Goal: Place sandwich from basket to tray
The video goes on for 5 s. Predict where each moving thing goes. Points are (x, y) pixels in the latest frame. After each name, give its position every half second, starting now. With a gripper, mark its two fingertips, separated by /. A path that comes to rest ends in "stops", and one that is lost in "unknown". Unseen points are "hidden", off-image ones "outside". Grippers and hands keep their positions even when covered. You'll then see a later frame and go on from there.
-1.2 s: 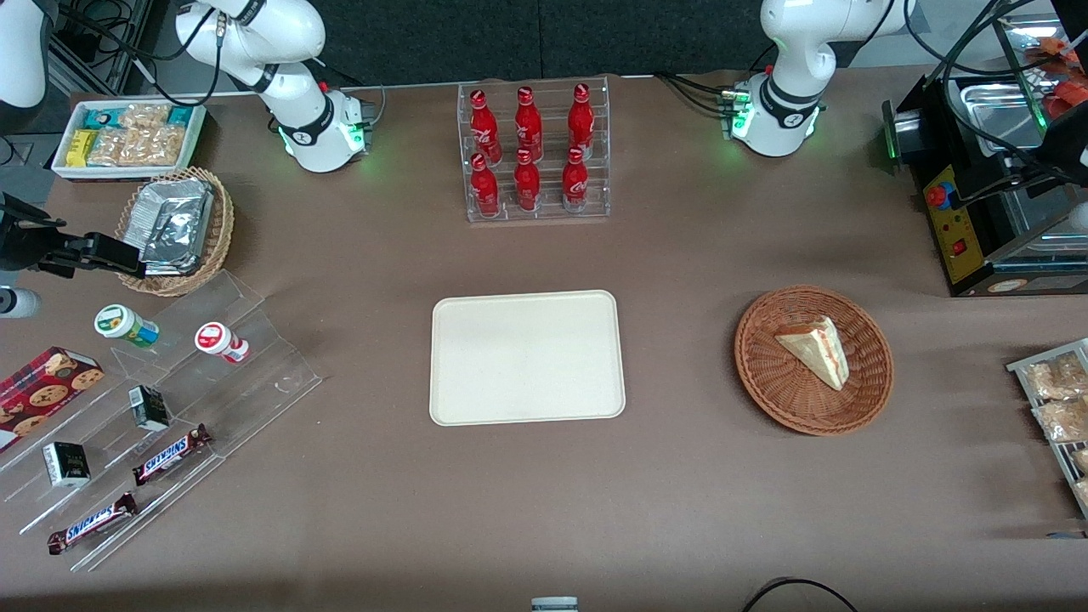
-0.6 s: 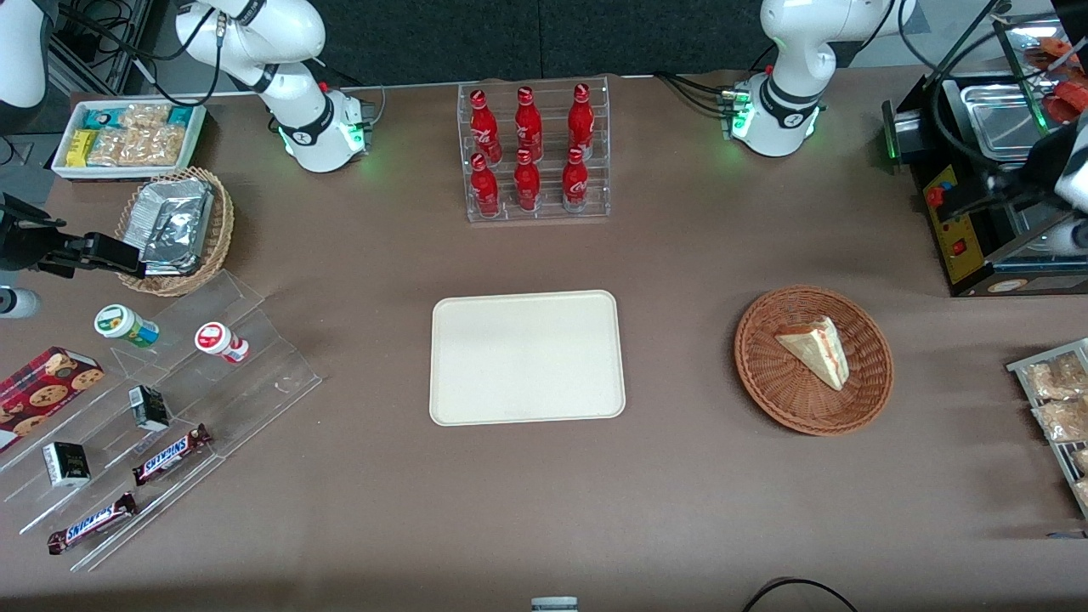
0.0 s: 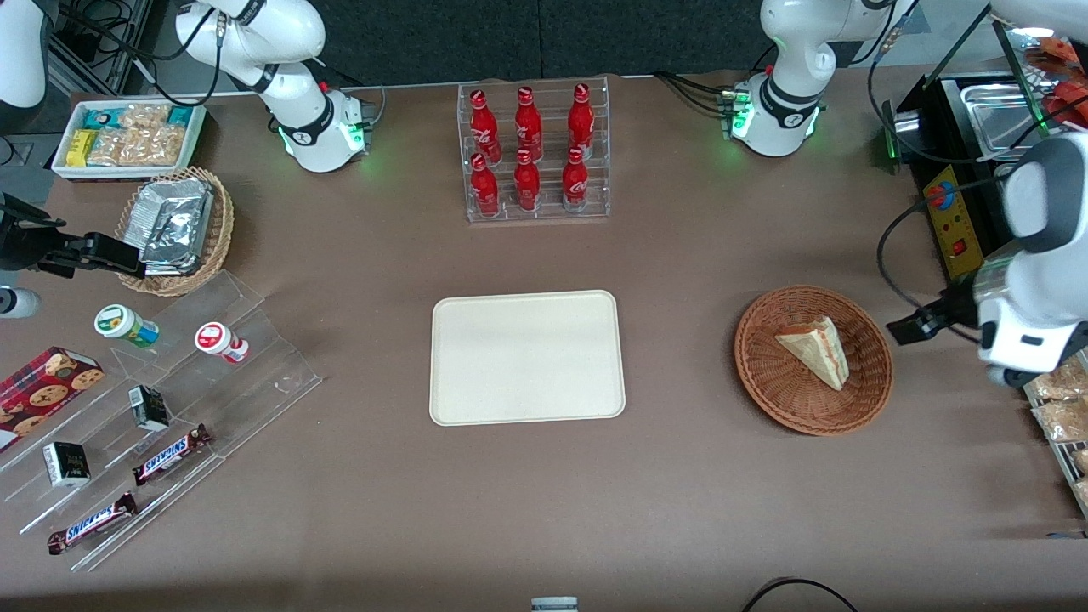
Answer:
triangular sandwich: (816, 350) (816, 350) (816, 350) (816, 350) (815, 352) (814, 353) (794, 350) (699, 350) (612, 353) (579, 339) (572, 333)
gripper: (894, 328)/(942, 297) (840, 347)/(872, 310) (832, 355)/(857, 319) (825, 353)/(849, 318) (812, 346)/(837, 312) (809, 348)/(822, 328) (795, 339)/(802, 330) (690, 326)/(697, 321) (602, 326)/(609, 323) (568, 313)/(575, 311) (569, 314)/(576, 312)

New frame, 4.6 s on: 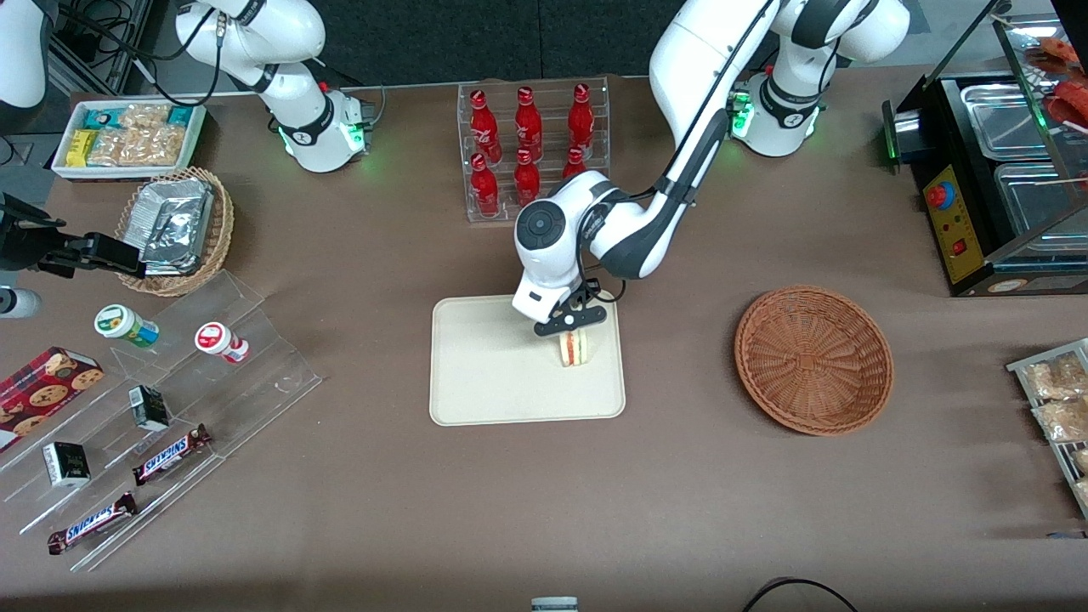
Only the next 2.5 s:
gripper: (568, 313)/(575, 311) (568, 315)/(576, 313) (564, 320)/(604, 307) (644, 302)/(698, 275) (789, 269)/(852, 243) (907, 220)/(978, 209)

